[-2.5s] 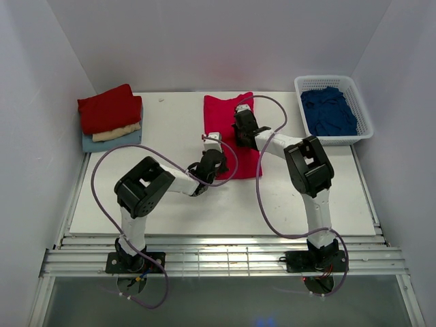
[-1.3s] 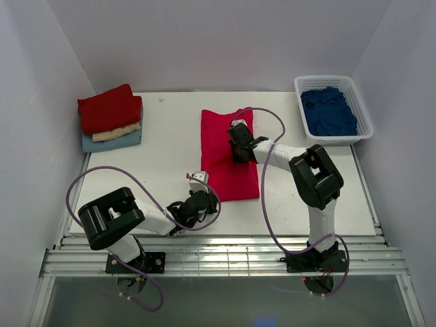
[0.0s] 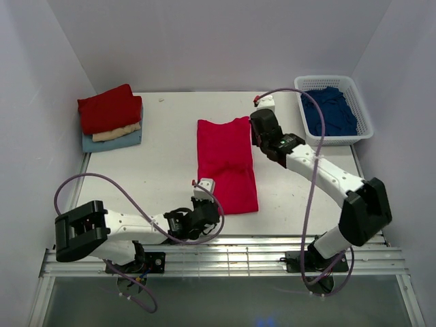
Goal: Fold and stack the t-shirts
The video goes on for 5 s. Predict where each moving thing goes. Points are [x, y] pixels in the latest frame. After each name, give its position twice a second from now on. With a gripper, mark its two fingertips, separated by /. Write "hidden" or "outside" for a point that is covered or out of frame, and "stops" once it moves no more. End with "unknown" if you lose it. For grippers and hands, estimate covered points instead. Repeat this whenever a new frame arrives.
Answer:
robot's left gripper: [217, 203]/[217, 204] [194, 198]/[218, 197] [184, 216]/[206, 214] [187, 212]/[205, 210] [194, 208]/[210, 206] [197, 209]/[212, 207] [200, 209]/[210, 208] [208, 209]/[208, 209] [205, 221]/[205, 221] [206, 197]/[206, 197] [201, 170]/[201, 170]
robot's right gripper: [257, 133]/[263, 132] [251, 194]/[269, 189] [249, 202]/[266, 198] [248, 206]/[265, 203] [246, 204]/[263, 202] [245, 203]/[260, 201] [244, 203]/[255, 201] [248, 205]/[249, 205] [249, 219]/[250, 219] [243, 195]/[244, 195] [245, 168]/[245, 168]

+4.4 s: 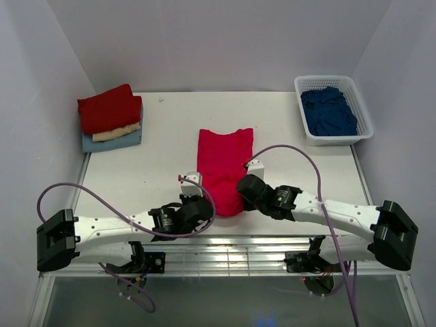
bright crimson t-shirt: [224, 171] [224, 163] [224, 155] [225, 149] [226, 146] [226, 144] [226, 143] [226, 143] [226, 142] [224, 150] [222, 160]
robot's left gripper: [207, 200]/[207, 200] [200, 172]/[200, 172] [203, 150]/[203, 150] [206, 142]/[206, 142] [208, 130]/[208, 130] [209, 129]/[211, 129] [194, 98]/[211, 95] [227, 142]/[227, 142] [227, 149]/[227, 149] [222, 161]/[222, 161] [223, 172]/[223, 172]
robot's right gripper: [244, 198]/[245, 198] [244, 171]/[245, 171] [246, 152]/[247, 152] [245, 143]/[246, 143] [245, 134]/[246, 134] [244, 134]/[247, 133] [247, 110]/[262, 108] [236, 131]/[237, 131] [229, 140]/[230, 140] stops

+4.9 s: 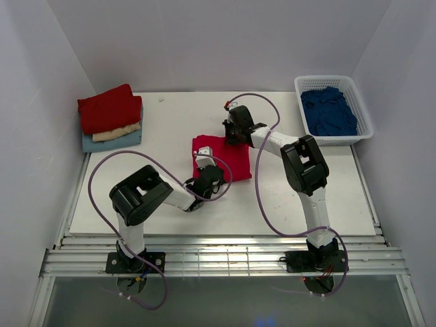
bright crimson t-shirt: [221, 159] [222, 162] [222, 163] [222, 163] [222, 163] [223, 162] [224, 162] [216, 153] [203, 141] [184, 121] [161, 104]
robot's left gripper: [222, 172]/[222, 172] [224, 151]/[227, 151] [188, 165]/[203, 164] [179, 170]/[198, 167] [189, 171]/[205, 168] [204, 168]/[218, 165] [217, 165]/[230, 163] [220, 163]/[221, 163] [199, 140]/[202, 140] [179, 119]/[182, 119] [156, 91]/[159, 91]
robot's right gripper: [228, 138]/[228, 138] [234, 118]/[234, 117] [236, 149]/[236, 148] [239, 166]/[239, 166] [238, 167]/[239, 166] [238, 167]/[238, 167] [236, 168]/[236, 168] [235, 169]/[237, 168] [241, 154]/[253, 151] [252, 175]/[264, 172] [251, 185]/[262, 182]

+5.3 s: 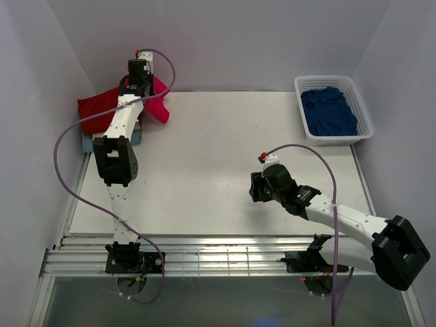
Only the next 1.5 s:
bright crimson t-shirt: [148, 97] [128, 94] [114, 95] [110, 99]
robot's left gripper: [143, 89]/[147, 89] [108, 88]/[111, 87] [99, 97]/[102, 96] [93, 101]/[96, 100]
robot's right gripper: [250, 190]/[261, 187] [250, 198]/[260, 195] [249, 200]/[259, 196] [251, 203]/[262, 199]

